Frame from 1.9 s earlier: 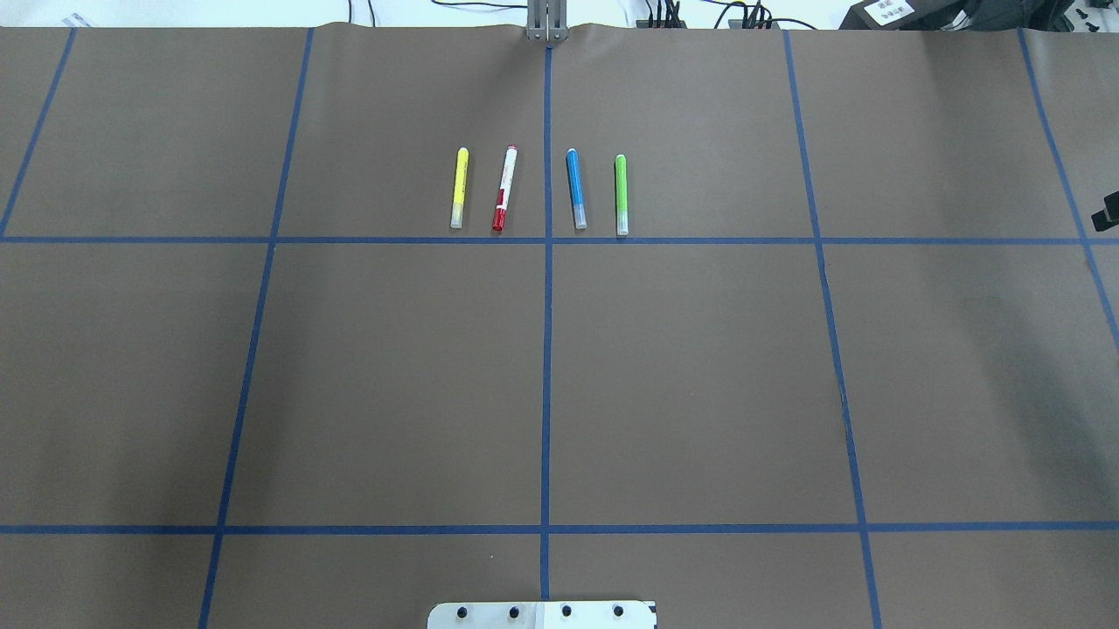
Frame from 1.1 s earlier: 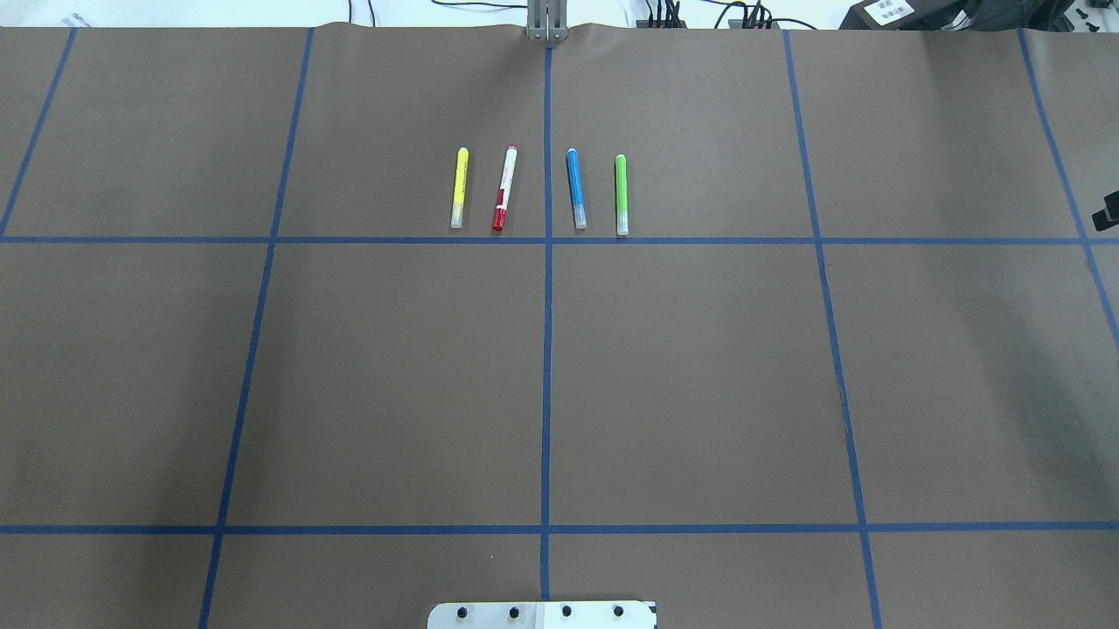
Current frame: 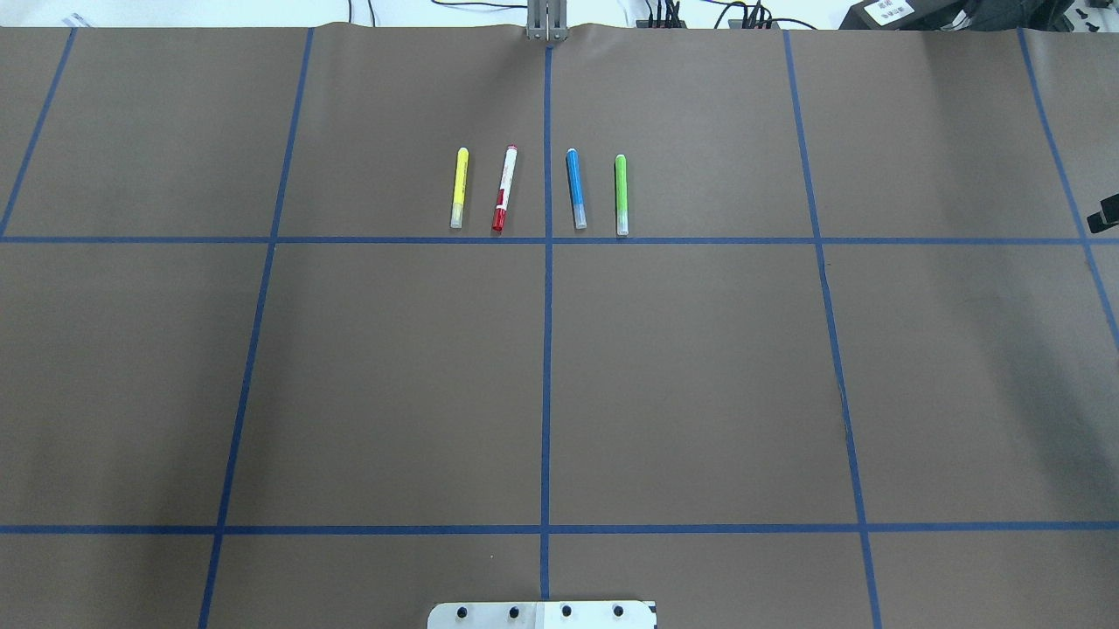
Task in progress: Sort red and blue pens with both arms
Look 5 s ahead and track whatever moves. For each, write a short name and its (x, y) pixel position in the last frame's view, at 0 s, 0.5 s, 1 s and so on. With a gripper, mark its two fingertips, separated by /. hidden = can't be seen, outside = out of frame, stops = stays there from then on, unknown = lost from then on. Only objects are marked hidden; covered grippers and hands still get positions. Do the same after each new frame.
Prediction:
robot's left gripper: outside outside outside (107, 146)/(170, 154) (252, 129)/(315, 137) (363, 144)/(425, 151) (441, 164)/(500, 175) (464, 181)/(515, 192) (476, 195)/(520, 207) (483, 193)/(521, 203) (488, 197)/(519, 205)

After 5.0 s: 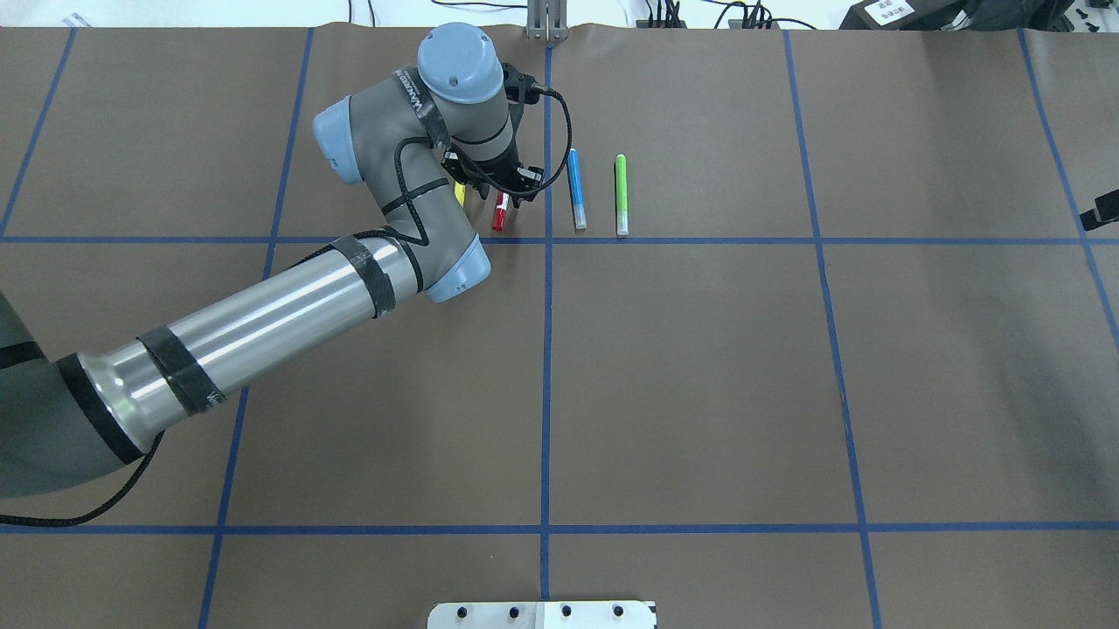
white pen with red cap: (505, 189) (505, 189) (505, 189) (505, 189) (507, 187) (475, 172) (354, 161) (194, 167) (55, 217) hidden hidden
robot's left gripper: (488, 197)/(519, 205) (492, 200)/(518, 207) (492, 203)/(518, 210) (493, 206)/(514, 211) (498, 206)/(507, 209) (474, 187)/(485, 188) (365, 195)/(375, 194) (197, 188)/(206, 183) (54, 254)/(63, 247) outside outside
robot's right gripper: (1087, 223)/outside (1086, 224)/outside (1085, 225)/outside (1085, 225)/outside (1086, 225)/outside (1081, 224)/outside (1056, 211)/outside (983, 207)/(1046, 208) (964, 211)/(1026, 211) stops

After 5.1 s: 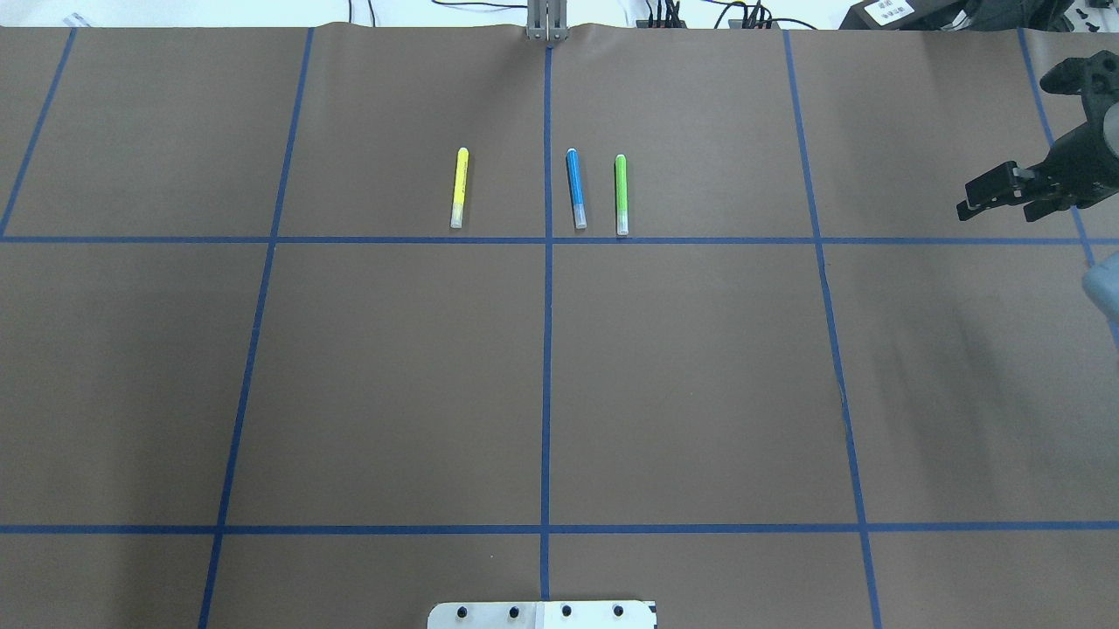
robot's right gripper: (961, 214)/(1023, 215) (955, 218)/(1018, 221) (952, 222)/(1015, 224) (950, 223)/(1013, 226) (948, 224)/(1011, 227) (945, 225)/(1008, 230) (943, 229)/(1006, 233) (940, 236)/(1003, 240) (938, 242)/(1002, 245) stops

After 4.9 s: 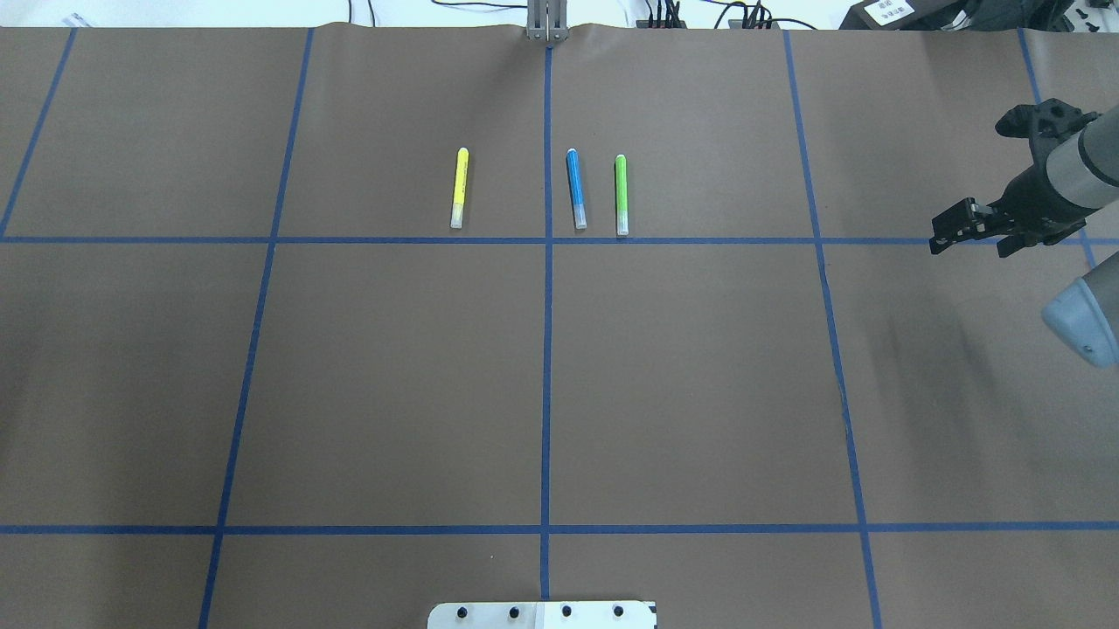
robot's right gripper: (933, 249)/(996, 251) (933, 249)/(996, 251) (930, 252)/(993, 254) (928, 255)/(990, 257) (923, 254)/(986, 257) (920, 254)/(982, 257) (918, 254)/(981, 258) (917, 253)/(979, 257) (900, 256)/(962, 258) (825, 251)/(885, 255) (727, 231)/(787, 238)

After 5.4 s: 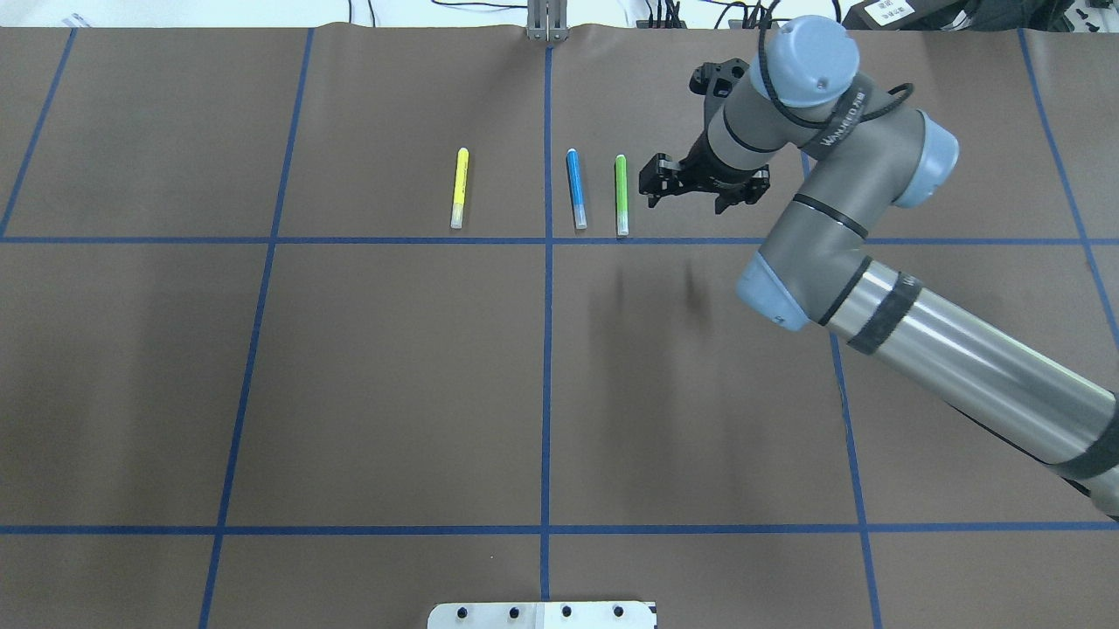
blue pen: (575, 189) (575, 189) (575, 189) (575, 189) (575, 189) (575, 184) (575, 174) (593, 167) (687, 187) (813, 231) (948, 280)
robot's right gripper: (654, 202)/(715, 208) (573, 184)/(633, 188) (561, 206)/(615, 207) (562, 211)/(606, 212) (555, 207)/(594, 208) (560, 211)/(589, 211) (571, 210)/(582, 210) (578, 183)/(590, 185) (672, 205)/(684, 207) (801, 255)/(813, 257) (949, 300)/(961, 303)

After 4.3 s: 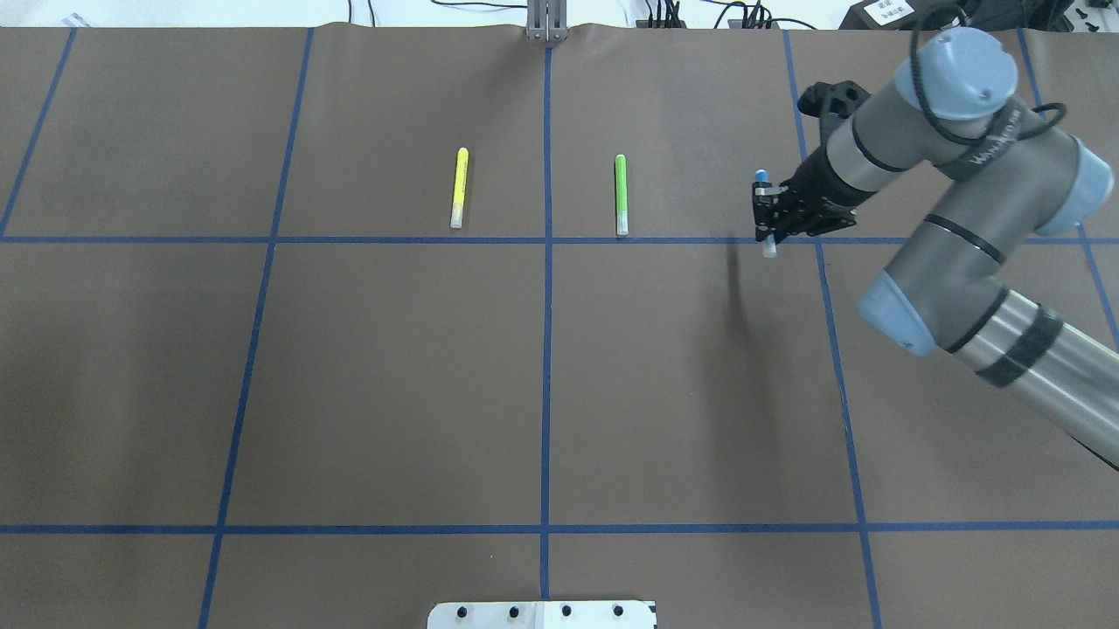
blue pen: (766, 213) (901, 263) (1036, 312) (1116, 355) hidden hidden hidden hidden hidden hidden hidden
robot's right gripper: (756, 234)/(767, 237) (896, 285)/(908, 288) (1042, 331)/(1054, 335) outside outside outside outside outside outside outside outside

